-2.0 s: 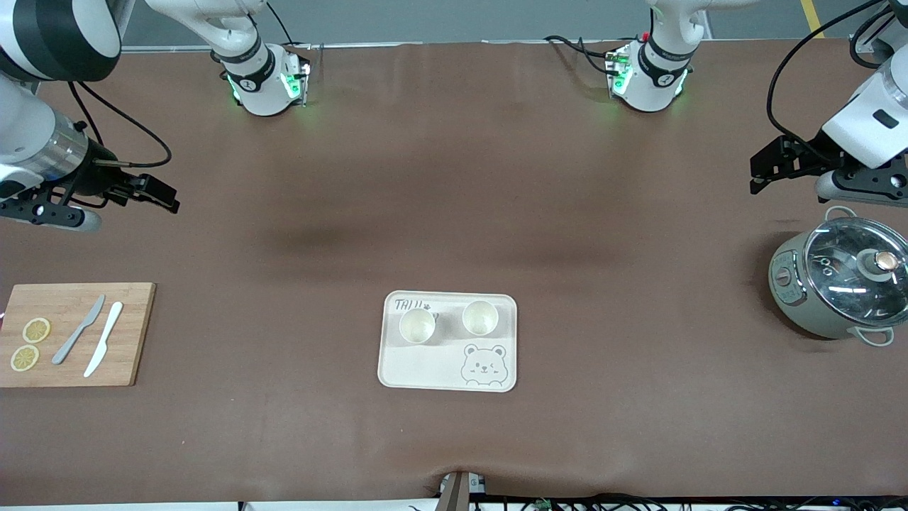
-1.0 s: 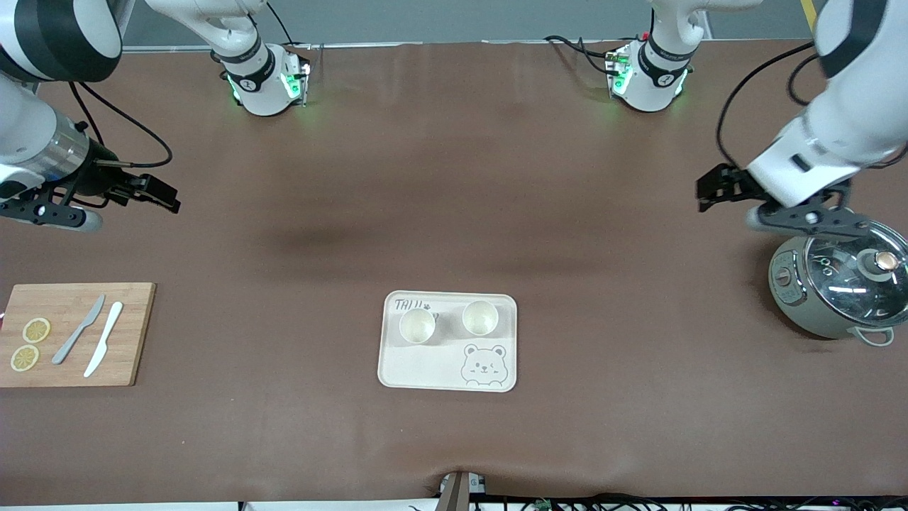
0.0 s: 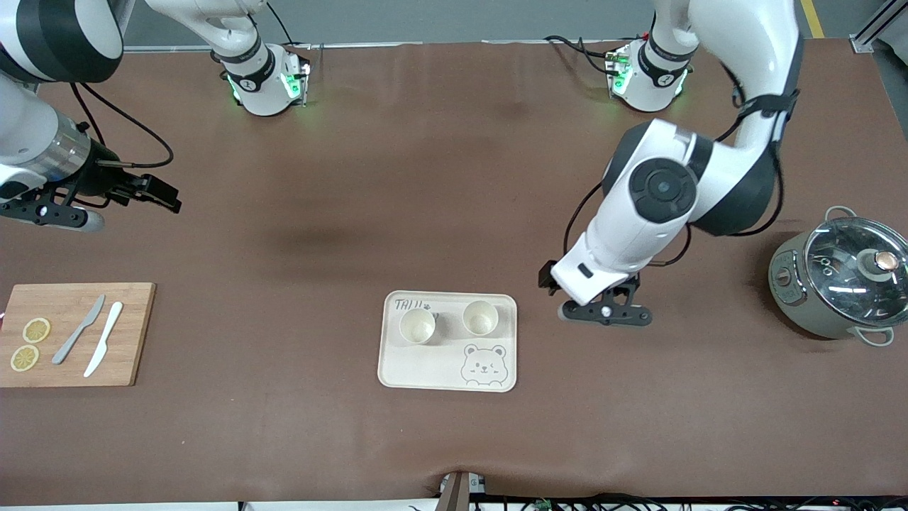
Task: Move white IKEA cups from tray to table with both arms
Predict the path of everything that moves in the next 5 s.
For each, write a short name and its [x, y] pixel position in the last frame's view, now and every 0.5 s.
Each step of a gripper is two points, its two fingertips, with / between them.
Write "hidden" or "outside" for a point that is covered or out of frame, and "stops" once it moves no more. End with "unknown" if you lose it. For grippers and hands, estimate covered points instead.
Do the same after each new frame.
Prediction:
white cup: [481, 318] hidden hidden hidden hidden hidden hidden hidden hidden [481, 322] [518, 301]
robot's left gripper: [553, 290]/[602, 294] [515, 309]/[560, 313] [485, 309]/[528, 313] [475, 316]/[516, 321] [476, 319]/[517, 323] [478, 322]/[519, 326] [480, 322]/[519, 326] [481, 322]/[517, 324] [489, 323]/[496, 323] [493, 328]/[495, 328] [519, 310]/[520, 310]

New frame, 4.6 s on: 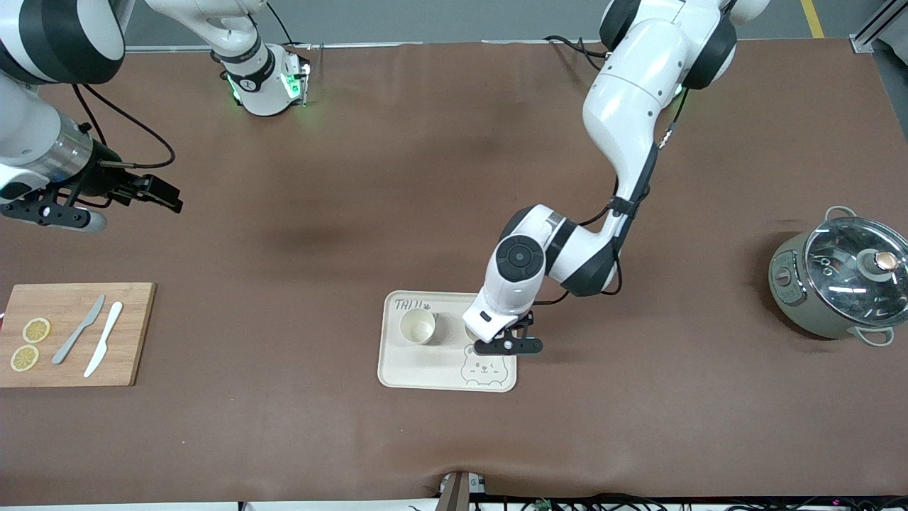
white cup: [481, 322] [525, 297] [569, 271] [617, 257] [661, 252] [677, 250] [675, 247] [669, 245] [669, 248] stops
robot's left gripper: [496, 330]/[497, 330] [524, 304]/[525, 304] [572, 278]/[574, 278] [636, 263]/[638, 264] [674, 260]/[676, 261] [695, 259]/[697, 259] [687, 254]/[688, 255] stops
robot's right gripper: [133, 202]/[179, 208] [152, 201]/[197, 211] [247, 225]/[288, 242] [326, 265]/[362, 289] [349, 292]/[382, 316] [363, 301]/[395, 324] [366, 307]/[398, 329] [371, 308]/[403, 329] [381, 303]/[414, 323] stops

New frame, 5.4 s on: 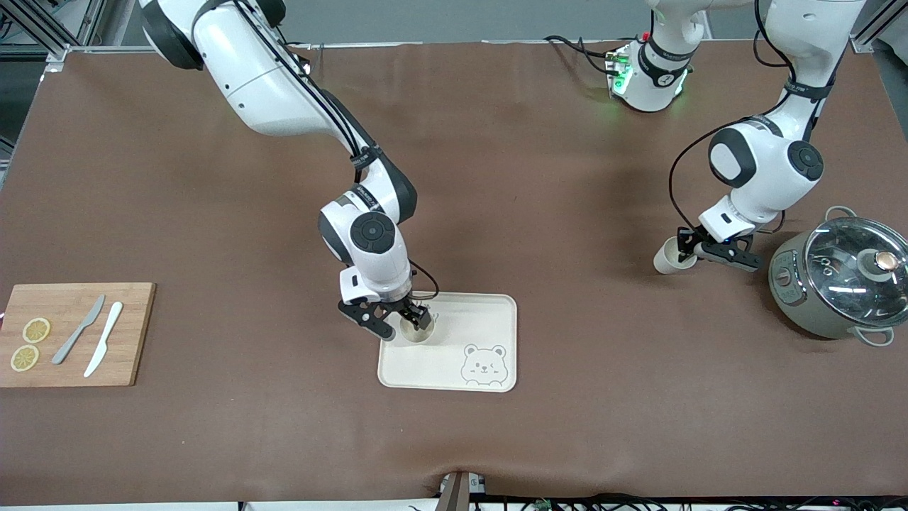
white cup: [417, 325] [415, 324] [413, 322] [412, 322] [409, 322] [366, 293] [268, 259] [203, 253] [188, 261] [208, 275] [222, 286]
robot's left gripper: [681, 260]/[688, 262] [677, 261]/[692, 265] [671, 258]/[703, 267] [672, 259]/[706, 269] [674, 252]/[709, 264] [688, 264]/[728, 276] [697, 290]/[742, 299] [681, 289]/[731, 294] [699, 252]/[755, 257] [735, 207]/[796, 210] [752, 187]/[815, 190]
robot's right gripper: [386, 307]/[417, 325] [394, 313]/[411, 323] [402, 319]/[404, 320] [402, 319]/[404, 320] [398, 318]/[399, 319] [357, 287]/[358, 287] [256, 257]/[258, 258] [161, 242]/[163, 242] [176, 265]/[178, 265] [194, 276]/[195, 276] [211, 290]/[213, 290]

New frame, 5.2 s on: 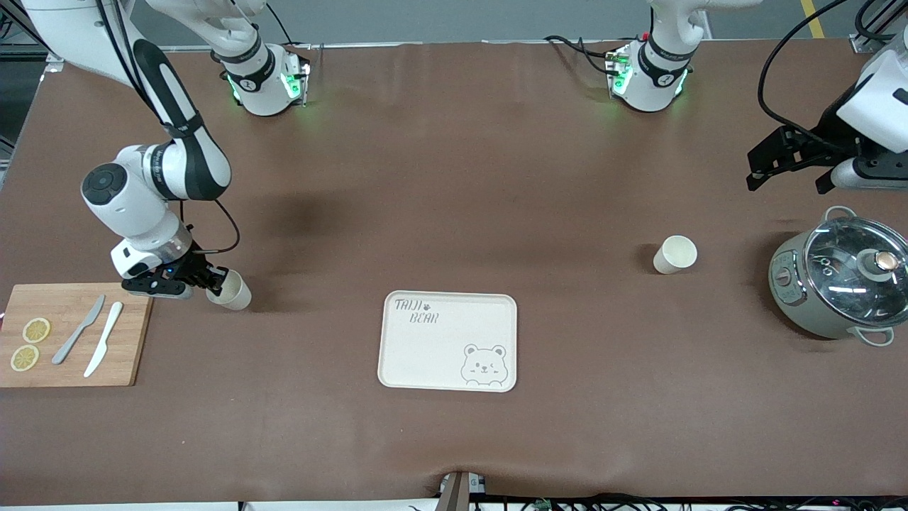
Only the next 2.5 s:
robot's right gripper: [216, 293]/[218, 293] [225, 297]/[226, 297] [228, 299]/[229, 299] [219, 298]/[237, 299] [193, 282]/[231, 285] [144, 236]/[189, 239]

